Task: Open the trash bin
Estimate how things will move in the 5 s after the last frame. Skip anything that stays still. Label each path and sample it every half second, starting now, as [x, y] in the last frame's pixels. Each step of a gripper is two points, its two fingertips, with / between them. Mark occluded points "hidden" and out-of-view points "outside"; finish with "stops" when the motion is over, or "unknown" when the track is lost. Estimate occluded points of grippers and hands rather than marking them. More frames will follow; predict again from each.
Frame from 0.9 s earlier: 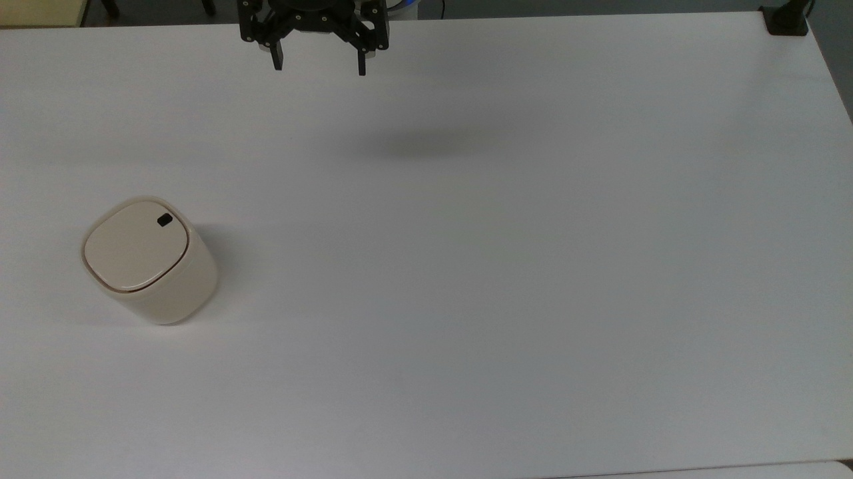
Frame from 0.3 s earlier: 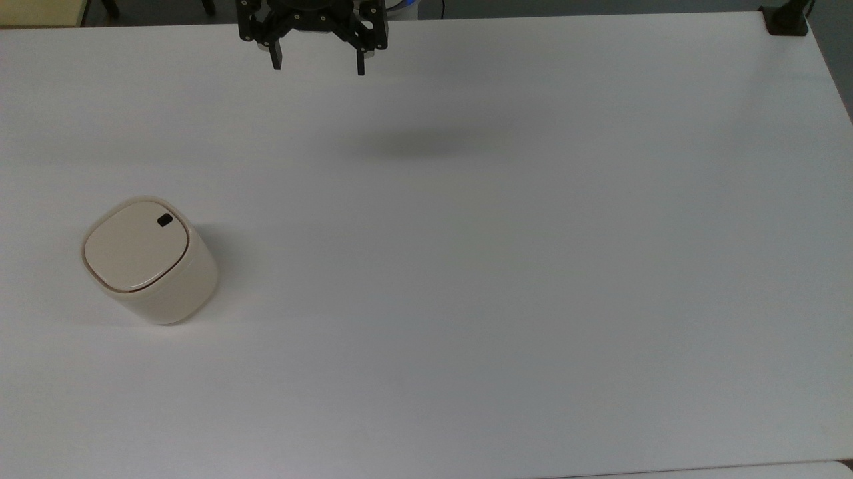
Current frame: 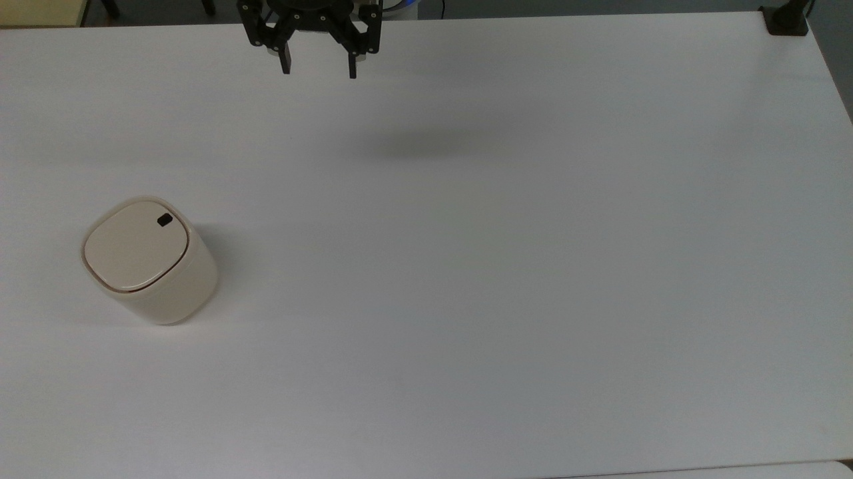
gripper: [287, 68]/[352, 72] [319, 76]/[321, 76] [291, 85]/[292, 85] [206, 154]/[207, 155] [158, 208]/[159, 208] [158, 223]/[158, 224] [156, 226]/[157, 226] [143, 213]/[144, 214] [218, 146]/[223, 147] [274, 96]/[284, 96] [258, 79]/[322, 84]

